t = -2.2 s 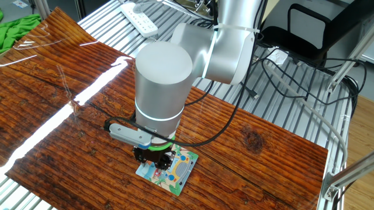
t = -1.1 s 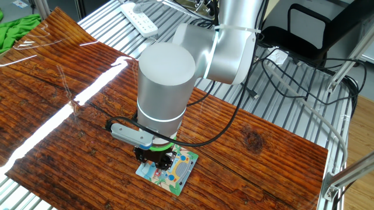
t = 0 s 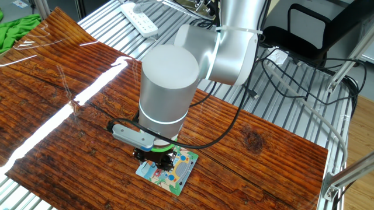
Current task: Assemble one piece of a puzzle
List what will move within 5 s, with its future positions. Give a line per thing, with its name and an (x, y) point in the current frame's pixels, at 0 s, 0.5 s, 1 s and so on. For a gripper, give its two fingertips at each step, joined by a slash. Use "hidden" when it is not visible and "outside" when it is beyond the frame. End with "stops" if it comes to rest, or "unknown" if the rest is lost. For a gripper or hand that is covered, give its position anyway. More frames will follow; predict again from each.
gripper: (162, 170)/(145, 162) (163, 170)/(147, 164) (159, 168)/(153, 166) (160, 168)/(154, 165) (160, 169)/(154, 166) (158, 167)/(157, 167) (157, 169)/(157, 169) (157, 169)/(157, 169) (156, 171)/(156, 171) (158, 172)/(158, 172) (158, 174)/(158, 174)

